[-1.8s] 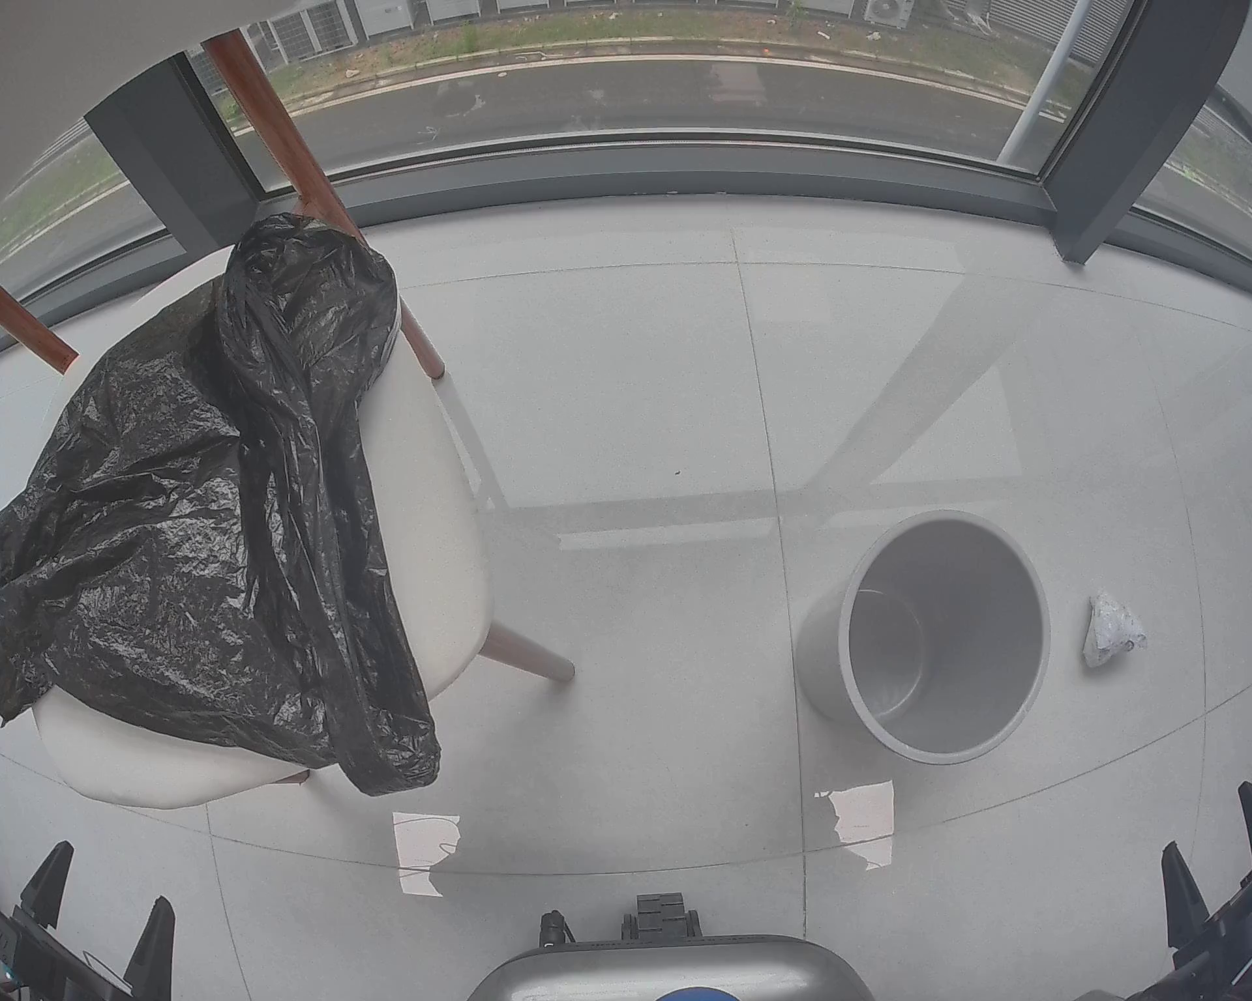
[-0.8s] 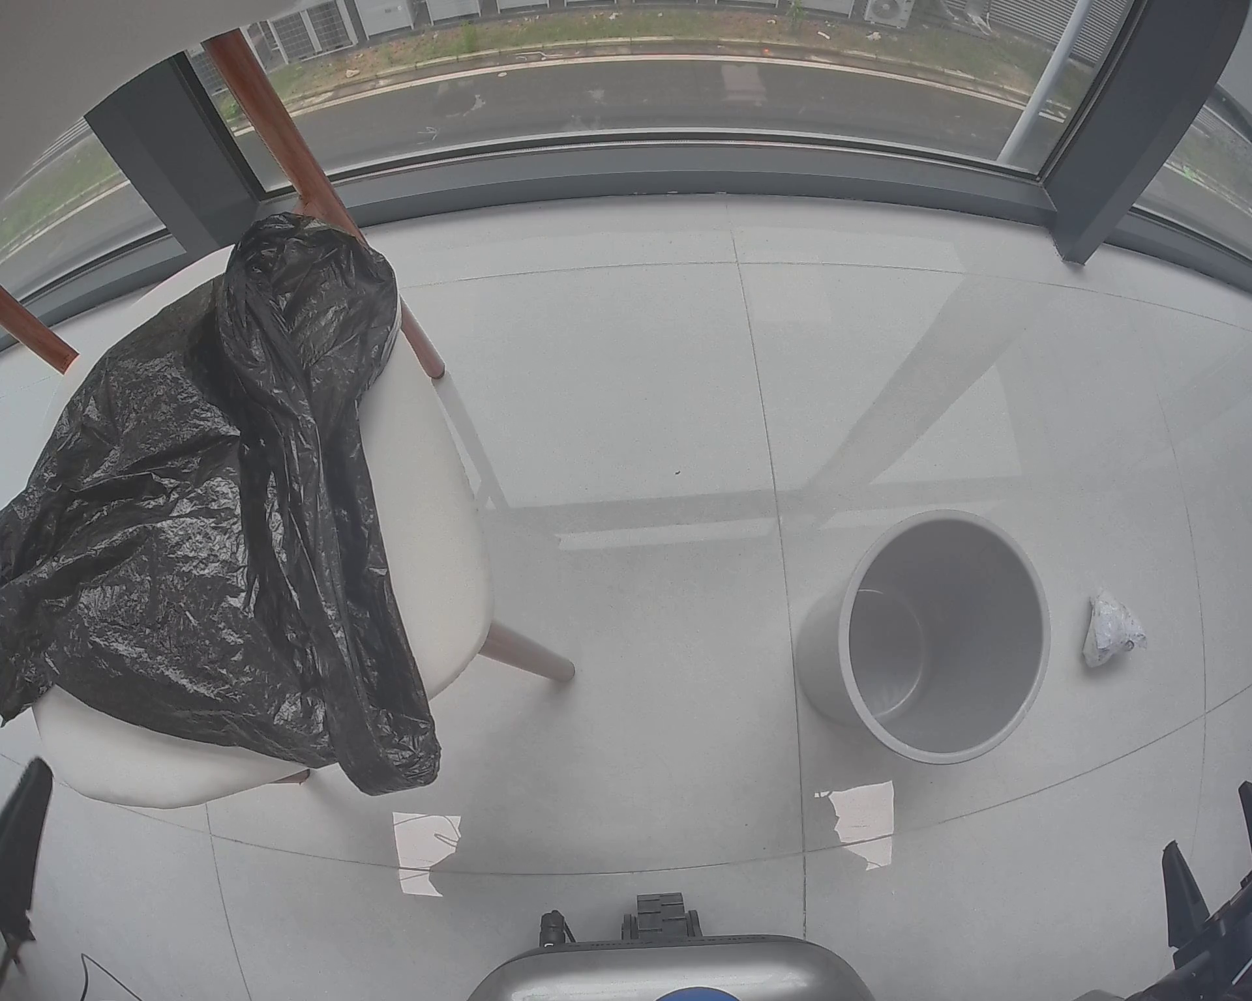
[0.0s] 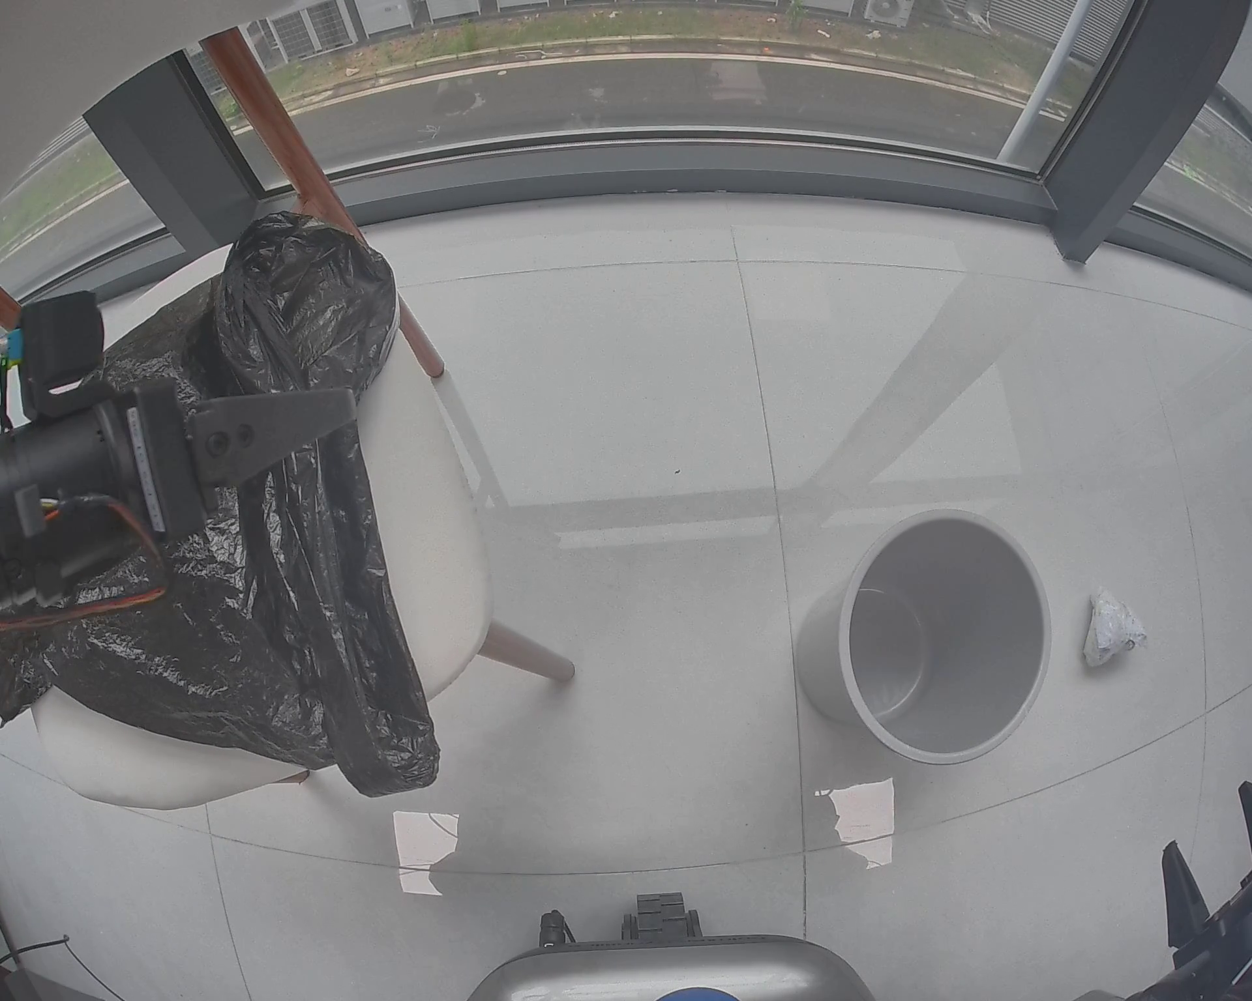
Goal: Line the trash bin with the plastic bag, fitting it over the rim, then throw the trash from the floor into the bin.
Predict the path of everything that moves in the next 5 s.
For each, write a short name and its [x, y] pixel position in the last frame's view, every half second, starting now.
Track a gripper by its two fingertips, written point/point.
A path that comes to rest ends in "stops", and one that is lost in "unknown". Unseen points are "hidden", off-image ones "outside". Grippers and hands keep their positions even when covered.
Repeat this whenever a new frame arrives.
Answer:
black plastic bag: [225, 528] [225, 528] [225, 528] [221, 525] [215, 518] [160, 518] [159, 526] [157, 534] [165, 547] [180, 563] [250, 577]
gray trash bin: [927, 639] [927, 639] [927, 639] [927, 639] [927, 639] [927, 639] [880, 645] [833, 651] [745, 657] [630, 663] [530, 667]
robot's left gripper: [233, 423]/[342, 399] [250, 420]/[371, 415] [244, 438]/[365, 441] [293, 433]/[341, 435] [313, 423]/[319, 422] [241, 398]/[247, 397] [223, 422]/[228, 421] [224, 419]/[230, 418] [242, 411]/[247, 410] [267, 436]/[272, 435] [342, 430]/[347, 430]

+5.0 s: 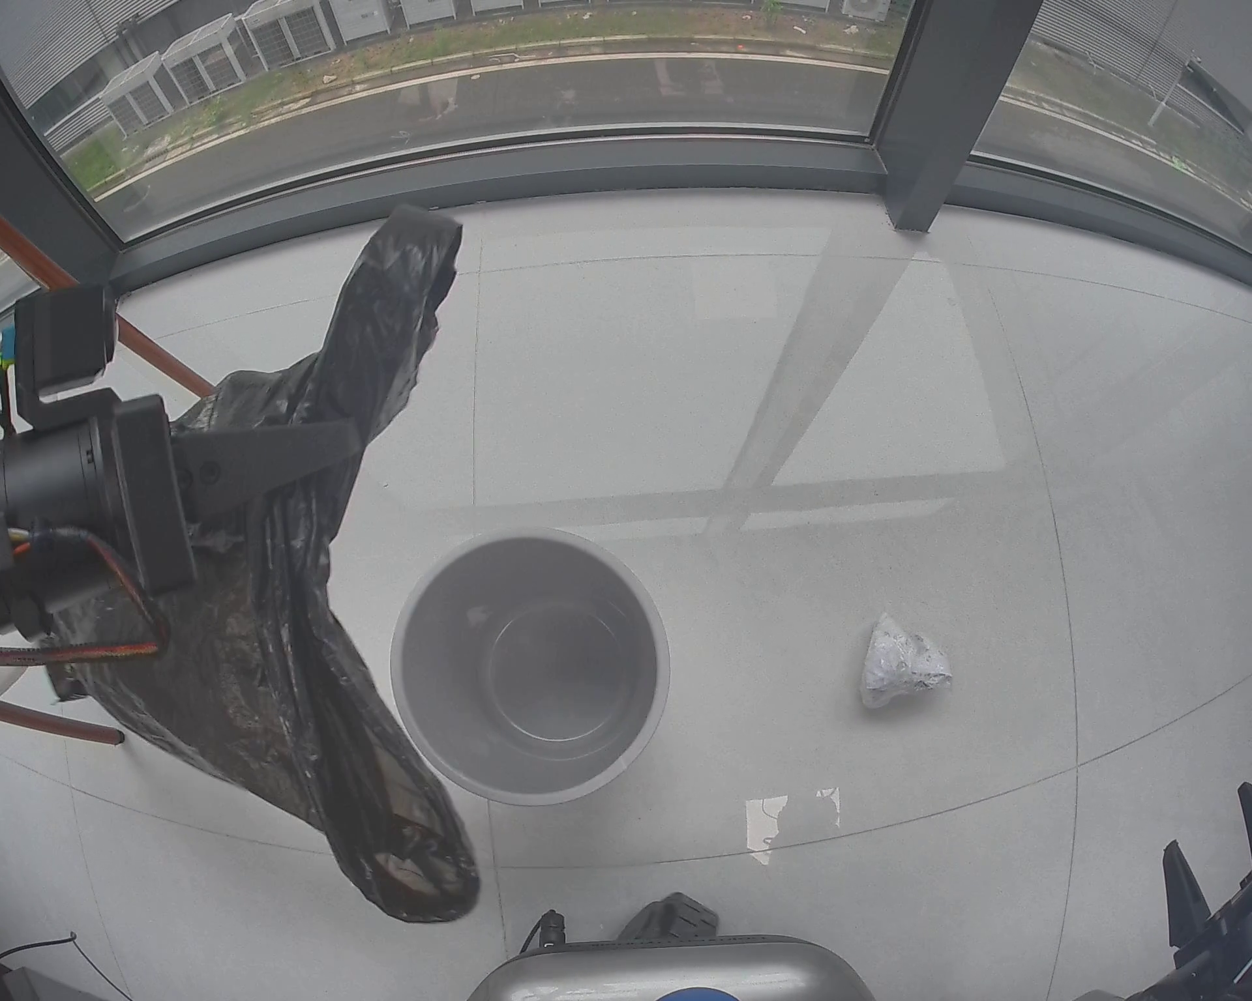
black plastic bag: [250, 577] [430, 557] [548, 590] [649, 626] [647, 669] [642, 690] [675, 655] [643, 683] [596, 682] [558, 672] [550, 676]
robot's left gripper: [342, 430]/[347, 430] [463, 355]/[468, 350] [630, 360]/[638, 353] [775, 514]/[785, 512] [771, 577]/[781, 575] [710, 698]/[717, 697] [776, 601]/[783, 600] [750, 658]/[757, 658] [635, 651]/[641, 652] [574, 623]/[580, 624] [558, 647]/[564, 648]
robot's right gripper: [1173, 846]/[1240, 793] [1172, 846]/[1240, 794] [1172, 846]/[1240, 793] [1175, 844]/[1241, 792] outside outside outside [1224, 526]/outside [1153, 549]/[1177, 522] [1030, 662]/[1057, 601] [981, 691]/[1018, 634]

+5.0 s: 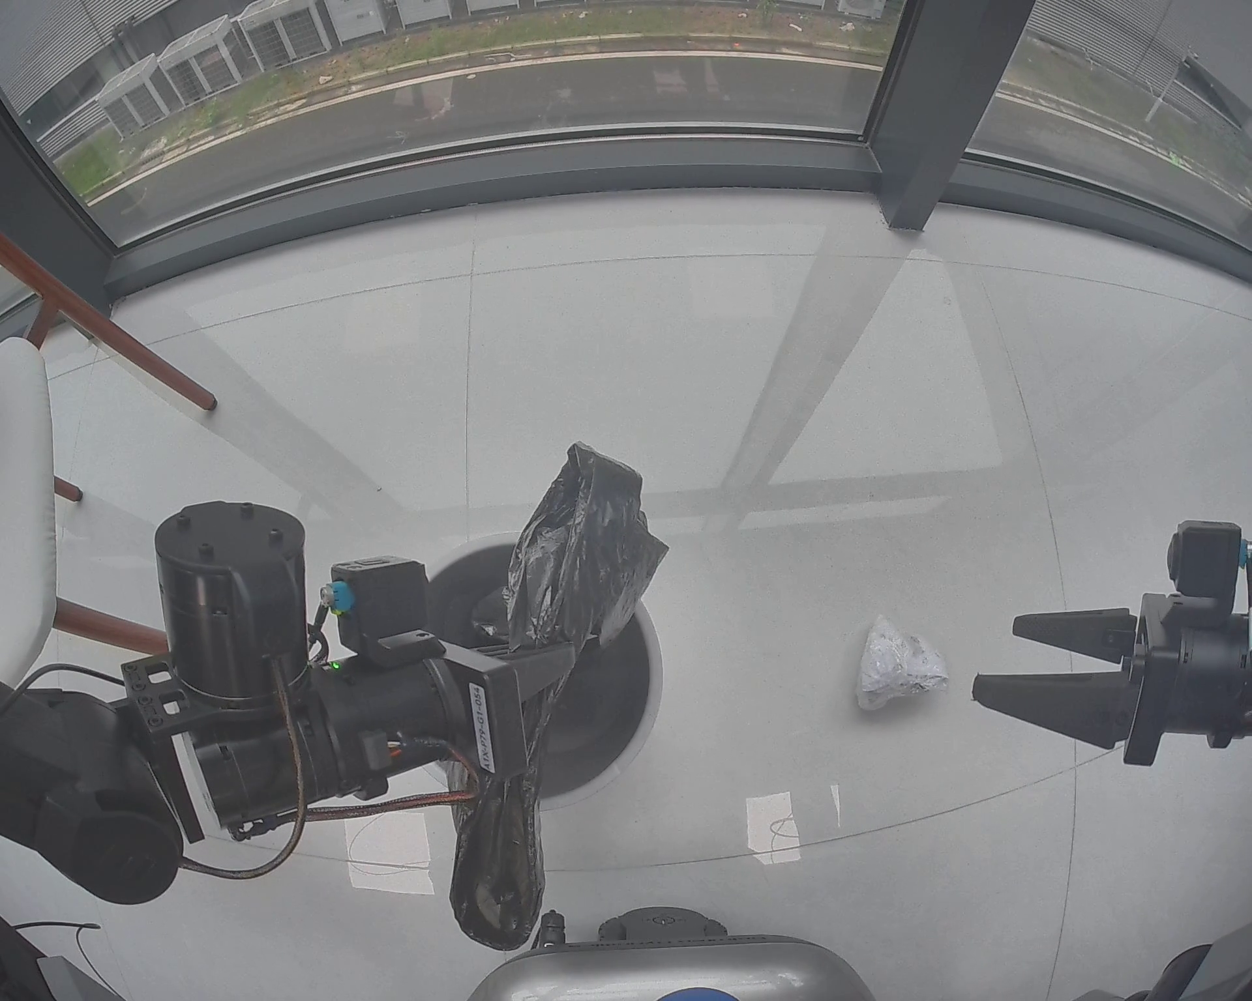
black plastic bag: [550, 676] [558, 680] [581, 686] [604, 691] [624, 685] [635, 672] [640, 669] [647, 667] [656, 665] [665, 663] [667, 655]
gray trash bin: [522, 673] [608, 674] [623, 680] [637, 685] stops
robot's left gripper: [558, 647]/[564, 648] [561, 664]/[566, 665] [614, 693]/[621, 695] [659, 692]/[665, 694] [663, 662]/[670, 664] [680, 626]/[686, 627] [686, 619]/[692, 620] [688, 623]/[695, 624] [688, 625]/[695, 626] [684, 623]/[691, 624] [668, 613]/[675, 614]
robot's right gripper: [981, 691]/[1018, 634] [951, 770]/[990, 690] [928, 770]/[984, 685] [858, 876]/[924, 758] [754, 811]/[856, 722] [693, 850]/[805, 759] [659, 874]/[770, 786] [631, 845]/[745, 769] [629, 774]/[745, 716] [659, 713]/[773, 669] [689, 692]/[731, 677]

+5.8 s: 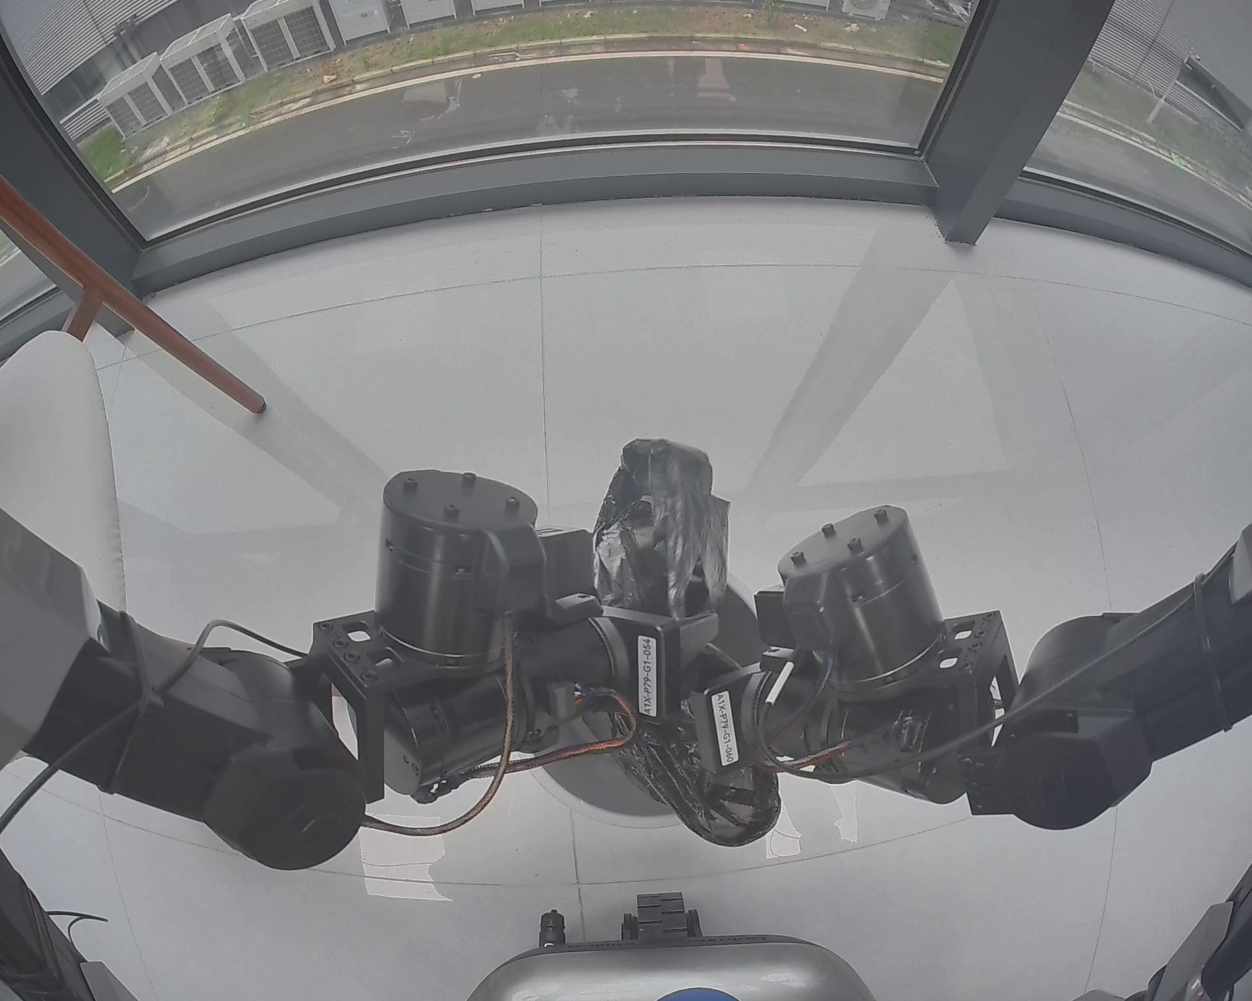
black plastic bag: [671, 643] [708, 645] [744, 655] [749, 655] [756, 656] [758, 660] [762, 664] [752, 647] [713, 623] [677, 617] [669, 624]
robot's left gripper: [641, 607]/[703, 616] [564, 598]/[689, 612] [558, 598]/[676, 583] [612, 605]/[720, 576] [629, 606]/[733, 578] [631, 573]/[731, 541] [687, 570]/[732, 554] [683, 569]/[688, 567] [582, 502]/[587, 500] [499, 587]/[503, 586] [492, 632]/[496, 630]
robot's right gripper: [704, 684]/[709, 682] [756, 715]/[761, 713] [778, 705]/[783, 702] [775, 690]/[780, 688] [771, 688]/[776, 686] [767, 688]/[772, 686] [765, 688]/[770, 686] [779, 692]/[784, 690] [797, 690]/[802, 688] [811, 661]/[815, 660] [806, 644]/[810, 644]

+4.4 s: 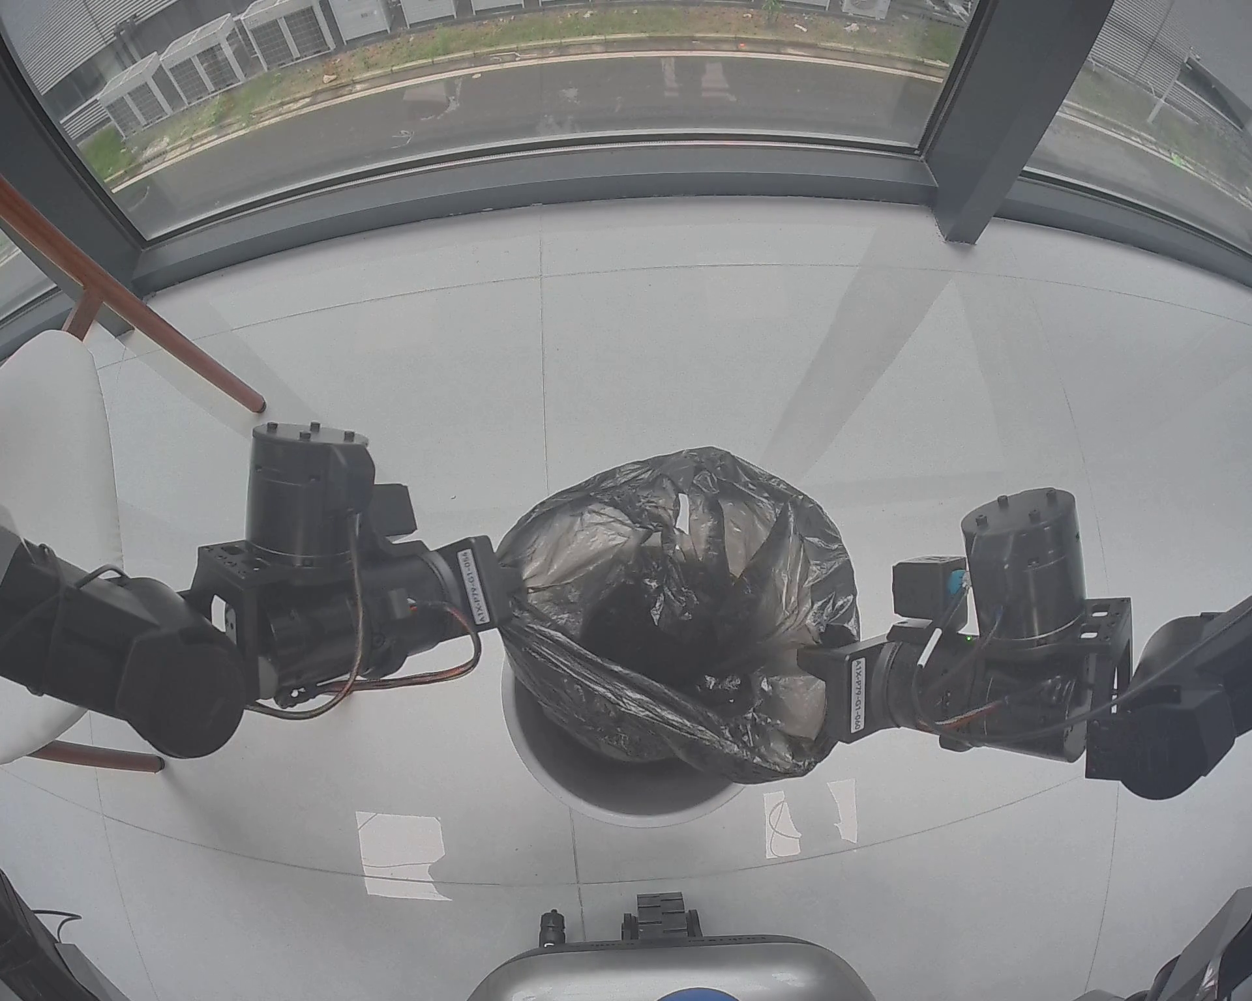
black plastic bag: [679, 616] [669, 622] [667, 633] [659, 614] [653, 629] [648, 667] [646, 691] [644, 696] [639, 712] stops
gray trash bin: [646, 688] [646, 688] [646, 688] [646, 688] [644, 692] [641, 698] [640, 702] [639, 703] [636, 709] stops
robot's left gripper: [510, 576]/[514, 575] [491, 623]/[496, 621] [483, 651]/[488, 650] [473, 654]/[478, 653] [477, 657]/[481, 656] [477, 706]/[481, 706] [479, 729]/[483, 729] [466, 746]/[471, 746] [455, 792]/[459, 792] [473, 814]/[478, 814] [431, 831]/[517, 832]
robot's right gripper: [801, 658]/[806, 657] [807, 644]/[811, 644] [813, 660]/[817, 659] [794, 631]/[798, 631] [798, 631]/[801, 630] [784, 683]/[788, 683] [778, 710]/[782, 709] [785, 718]/[789, 717] stops

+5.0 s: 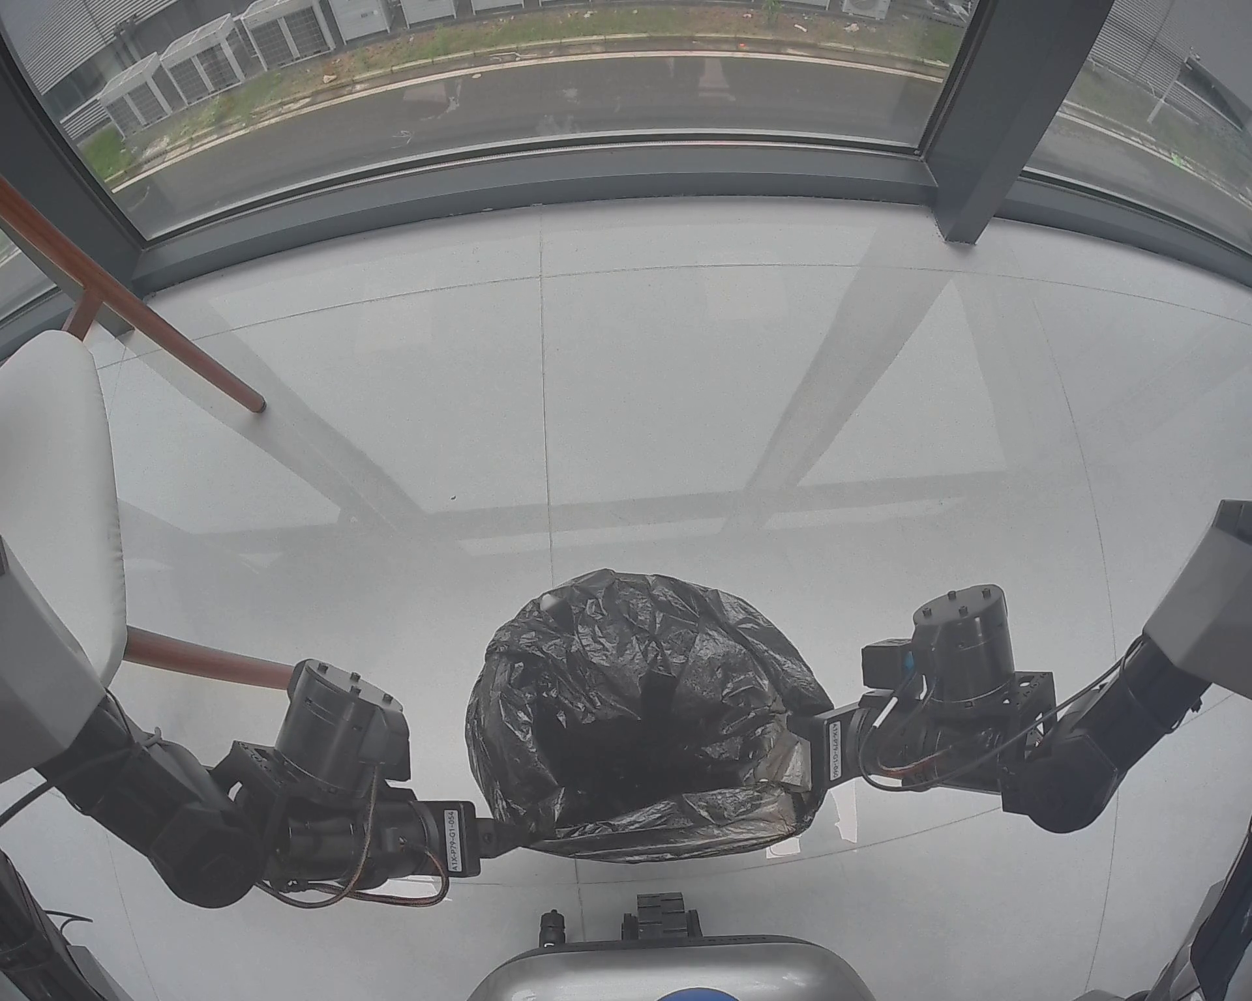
black plastic bag: [644, 718] [640, 718] [640, 716] [640, 716] [640, 716] [648, 715] [669, 712] [663, 685] [640, 647] [628, 651] [620, 666]
gray trash bin: [640, 714] [640, 714] [640, 714] [640, 714] [640, 714] [647, 713] [667, 711] [662, 686] [640, 651] [629, 654] [622, 668]
robot's left gripper: [431, 831]/[517, 832] [420, 836]/[522, 838] [422, 818]/[525, 816] [460, 698]/[567, 685] [463, 705]/[571, 708] [484, 689]/[589, 698] [510, 686]/[566, 694] [517, 675]/[529, 676] [493, 640]/[505, 640] [476, 659]/[488, 659] [467, 672]/[480, 671]
robot's right gripper: [790, 724]/[794, 723] [785, 756]/[797, 751] [767, 795]/[845, 753] [800, 723]/[875, 684] [803, 680]/[879, 646] [809, 672]/[884, 638] [814, 662]/[889, 630] [814, 661]/[889, 628] [797, 685]/[872, 650] [768, 654]/[843, 628] [773, 613]/[846, 597]

